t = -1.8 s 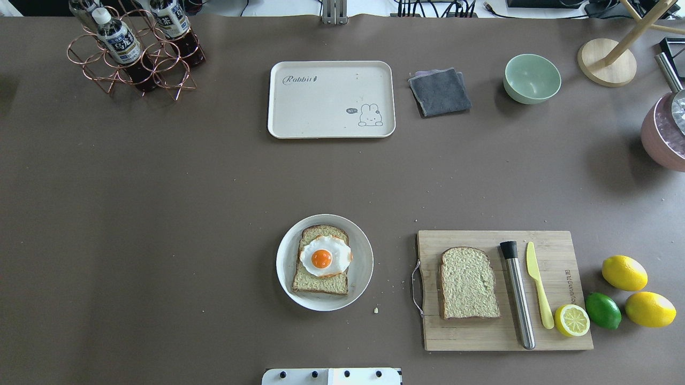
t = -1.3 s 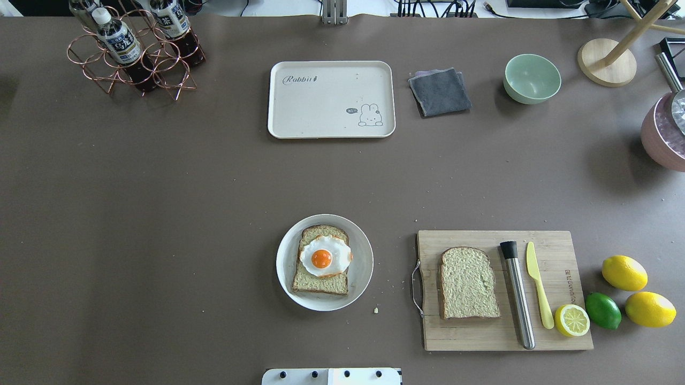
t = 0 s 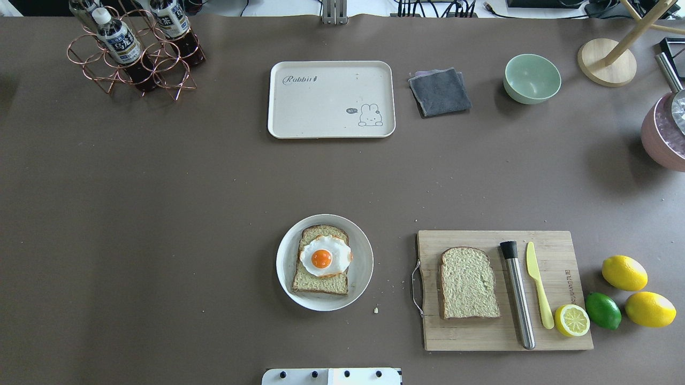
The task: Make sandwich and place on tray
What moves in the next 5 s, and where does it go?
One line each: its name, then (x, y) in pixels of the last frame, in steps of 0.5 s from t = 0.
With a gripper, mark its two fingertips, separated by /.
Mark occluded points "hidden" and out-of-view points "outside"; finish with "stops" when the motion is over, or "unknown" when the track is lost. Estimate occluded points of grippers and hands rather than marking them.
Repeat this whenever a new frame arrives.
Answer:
plain bread slice: (469, 283) (469, 283) (469, 283) (469, 283) (469, 283) (469, 283) (469, 283) (469, 283) (470, 284) (467, 282) (446, 270)
robot's right gripper: outside outside (664, 199)/outside (576, 221)/(609, 224) (516, 257)/(549, 259) (473, 275)/(507, 276) (464, 289)/(495, 289) (471, 292)/(498, 292) (475, 296)/(499, 296) (481, 296)/(486, 296) (457, 276)/(462, 277)

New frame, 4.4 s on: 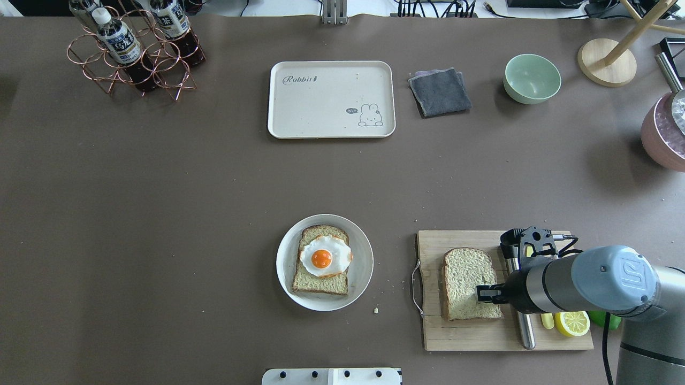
plain bread slice: (471, 284) (453, 273) (406, 259) (362, 265) (327, 268) (322, 259) stops
robot's left gripper: outside outside outside outside outside outside outside outside outside (114, 231)/(150, 229) (225, 251)/(261, 250)
robot's right gripper: (481, 297)/(488, 297) (468, 282)/(474, 282) (420, 268)/(423, 268) (365, 280)/(367, 281) (343, 275)/(345, 275) (341, 266)/(343, 266) (334, 265)/(346, 267) (346, 247)/(384, 255) (421, 210)/(459, 219) (526, 195)/(561, 197) (629, 198)/(663, 195)

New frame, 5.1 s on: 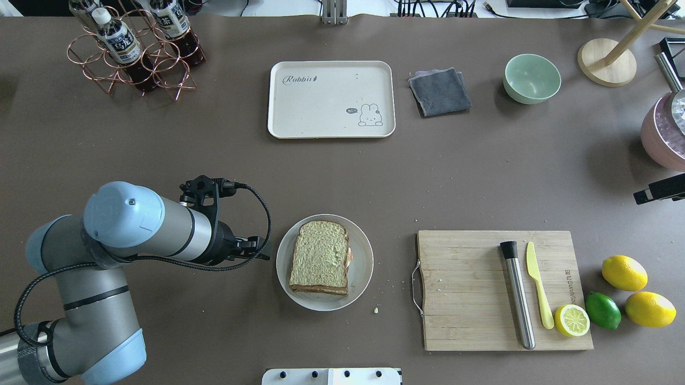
plain bread slice: (319, 256) (319, 256) (319, 256) (324, 262) (328, 254) (324, 220) (326, 151) (329, 108) (329, 95) (327, 87) (328, 82)
round white plate: (324, 262) (324, 262) (325, 263) (328, 267) (329, 256) (325, 223) (327, 158) (330, 117) (331, 104) (329, 95) (329, 89)
bread slice with egg topping: (322, 261) (322, 261) (323, 261) (326, 267) (327, 258) (324, 226) (327, 160) (330, 118) (331, 105) (329, 96) (330, 92)
fried egg: (325, 257) (325, 257) (326, 257) (330, 263) (334, 254) (331, 222) hidden hidden hidden hidden hidden
robot's left gripper: (237, 255)/(270, 255) (262, 262)/(285, 262) (272, 266)/(289, 267) (283, 270)/(286, 270) (286, 258)/(287, 258) (280, 214)/(282, 214) (286, 162)/(287, 161) (289, 131)/(290, 130) (293, 116)/(294, 115) (293, 109)/(294, 109) (296, 109)/(297, 108)
robot's right gripper: (639, 200)/(672, 197) (655, 206)/outside (656, 207)/outside (656, 207)/outside (657, 207)/outside (658, 206)/outside (657, 205)/outside (656, 203)/outside stops

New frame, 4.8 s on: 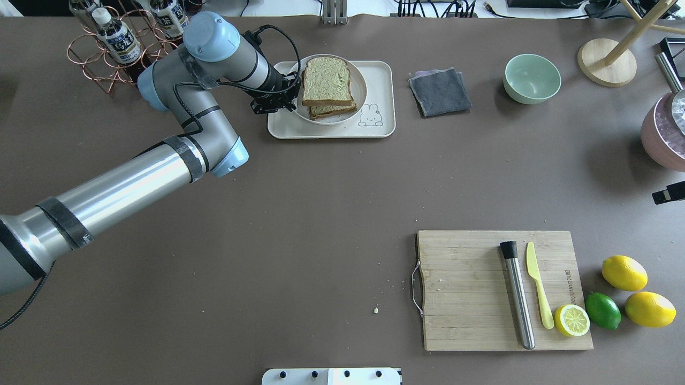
robot's left gripper: (294, 108)/(295, 108) (299, 111)/(300, 110) (299, 113)/(303, 109) (279, 115)/(297, 101) (247, 120)/(265, 106) (168, 146)/(189, 134) (71, 159)/(92, 158) outside outside outside outside
robot's right gripper: (657, 200)/outside (657, 200)/outside (658, 200)/outside (657, 201)/outside (658, 203)/outside (659, 205)/outside (657, 209)/outside (659, 212)/outside outside outside outside

